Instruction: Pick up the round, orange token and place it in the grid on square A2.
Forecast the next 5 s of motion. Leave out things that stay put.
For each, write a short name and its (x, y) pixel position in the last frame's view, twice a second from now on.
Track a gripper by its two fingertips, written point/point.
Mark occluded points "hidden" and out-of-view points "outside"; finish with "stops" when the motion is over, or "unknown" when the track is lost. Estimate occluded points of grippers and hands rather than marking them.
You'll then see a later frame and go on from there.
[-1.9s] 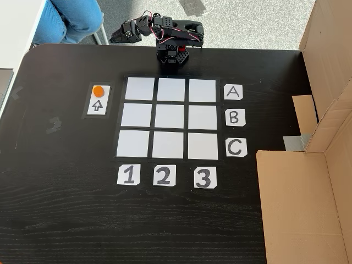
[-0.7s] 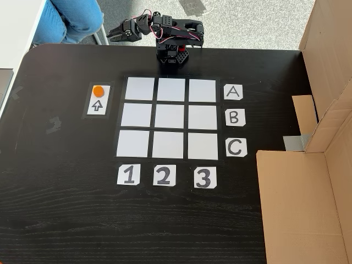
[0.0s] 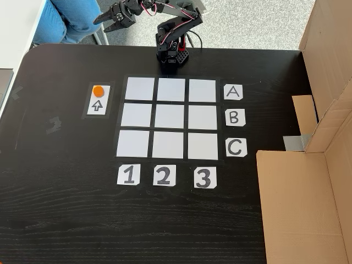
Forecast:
round orange token: (98, 91) (98, 91) (98, 91) (98, 91) (98, 91) (98, 91) (98, 91) (98, 91) (98, 91) (100, 91) (91, 80)
gripper: (103, 32)/(96, 27) (98, 37)/(85, 32) (92, 50)/(76, 47) (100, 71)/(78, 73) (109, 78)/(87, 81) (111, 83)/(89, 86) (104, 85)/(82, 87) (105, 89)/(83, 92) (107, 92)/(89, 94) (106, 93)/(100, 95) (97, 84)/(91, 84)

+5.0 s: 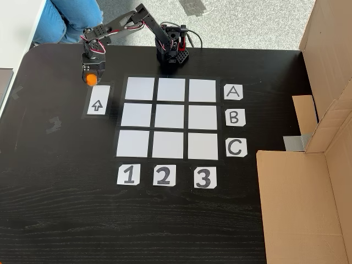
round orange token: (91, 80) (97, 67) (103, 54) (122, 57) (142, 65) (154, 71) (162, 77) (166, 84) (167, 86) stops
gripper: (97, 84)/(91, 84) (95, 66)/(88, 66) (102, 56)/(98, 57) (120, 59)/(119, 61) (140, 68)/(142, 71) (154, 75)/(158, 78) (159, 78)/(164, 81) (162, 85)/(167, 88) (164, 88)/(169, 90) (164, 87)/(176, 93) (153, 93)/(165, 102)

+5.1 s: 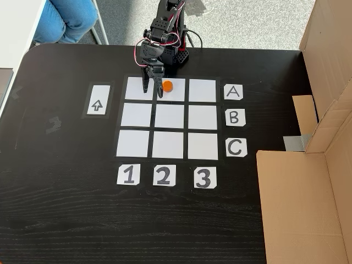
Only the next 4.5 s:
gripper: (147, 93)/(158, 102) (103, 63)/(101, 56) (76, 6)/outside (96, 11)/(96, 10) (105, 30)/(105, 30) (108, 38)/(107, 38) (108, 34)/(108, 34) (112, 29)/(112, 29) stops

